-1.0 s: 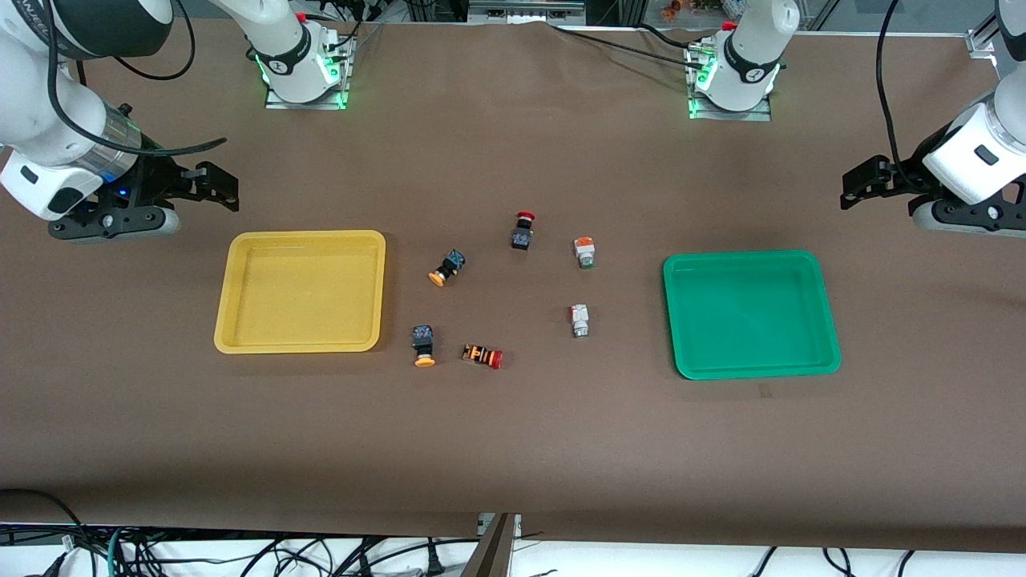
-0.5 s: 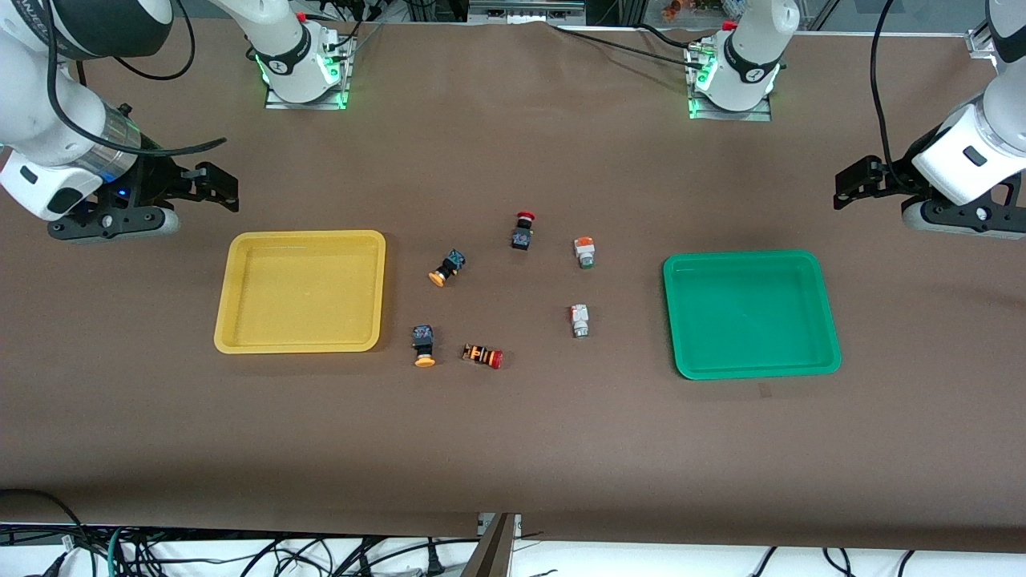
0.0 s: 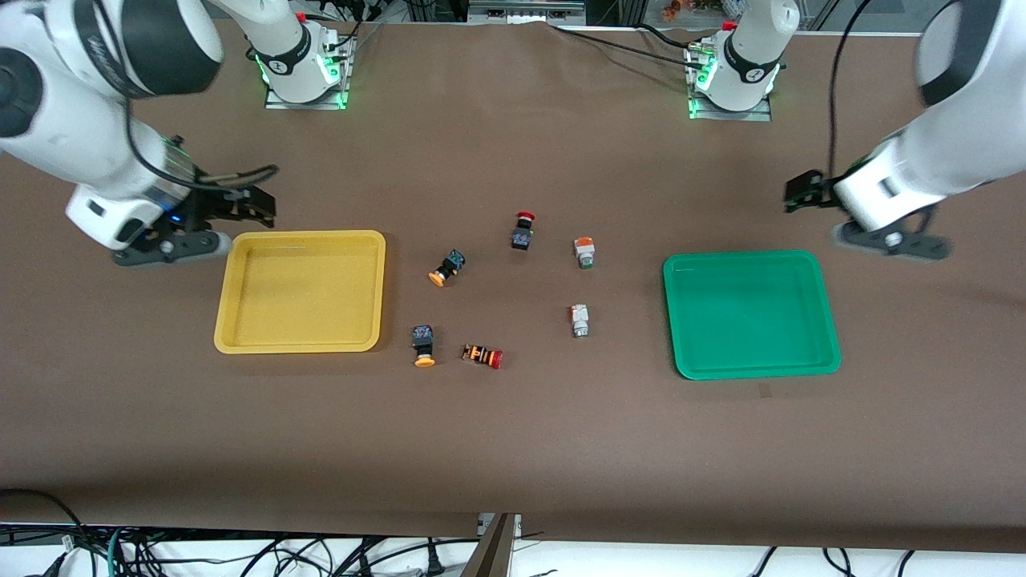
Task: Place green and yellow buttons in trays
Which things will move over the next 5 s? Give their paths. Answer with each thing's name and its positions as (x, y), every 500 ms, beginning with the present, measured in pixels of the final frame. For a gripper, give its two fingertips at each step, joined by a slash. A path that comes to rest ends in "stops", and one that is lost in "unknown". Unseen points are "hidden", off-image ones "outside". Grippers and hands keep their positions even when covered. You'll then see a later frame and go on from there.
yellow-capped black button: (423, 345) (423, 345) (423, 345) (423, 345) (423, 342) (386, 328) (306, 311) (285, 300) stops
white-bodied green button: (579, 321) (579, 321) hidden hidden hidden hidden hidden hidden (712, 314) stops
robot's left gripper: (787, 207)/(845, 218) (661, 269)/(707, 288) (585, 307)/(627, 322) (561, 313)/(601, 319) (579, 320)/(594, 323) (663, 308)/(679, 313) (708, 315)/(723, 321) (662, 290)/(700, 307) (572, 254)/(613, 261) (569, 252)/(601, 255) (590, 260)/(608, 262)
robot's right gripper: (213, 232)/(270, 223) (320, 296)/(367, 287) (393, 324)/(435, 319) (402, 337)/(442, 333) (414, 344)/(436, 342) (380, 333)/(399, 329) (294, 311)/(312, 305) (268, 300)/(296, 292) (314, 285)/(348, 283) (405, 259)/(436, 269) (441, 256)/(471, 270)

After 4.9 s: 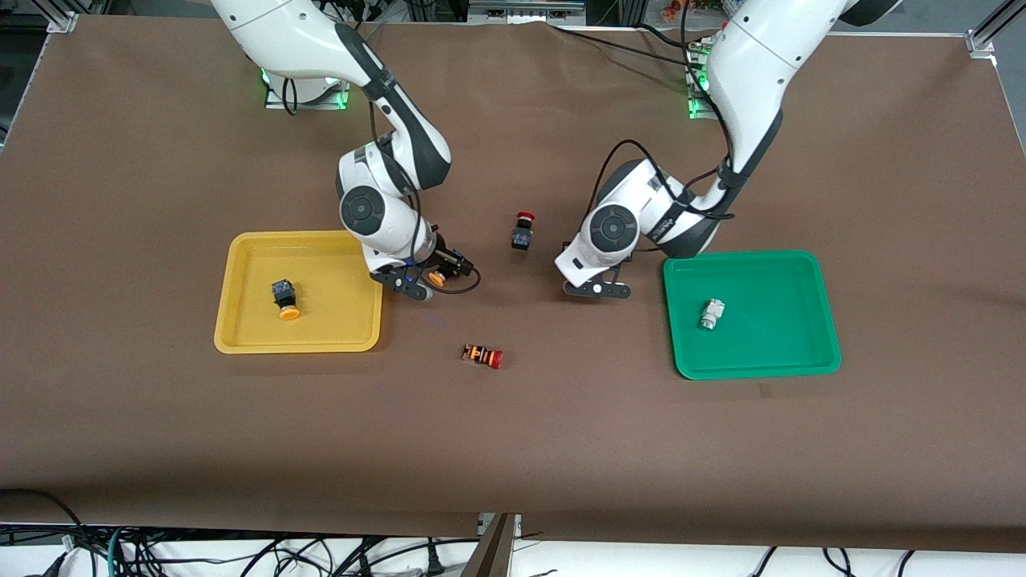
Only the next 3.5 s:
yellow-capped black button: (447, 268) (437, 272) (426, 276) (372, 287) (338, 293) stops
robot's left gripper: (582, 257)/(600, 259) (684, 287)/(702, 294) (757, 316)/(775, 328) (749, 317)/(789, 343) (784, 266)/(841, 293) (846, 214)/(912, 221) (821, 201)/(884, 208) (816, 200)/(879, 208)
robot's right gripper: (437, 257)/(467, 270) (450, 257)/(474, 268) (431, 267)/(447, 274) (334, 282)/(352, 283) (324, 288)/(355, 292) (284, 284)/(332, 283) (212, 224)/(269, 217) (169, 217)/(228, 207)

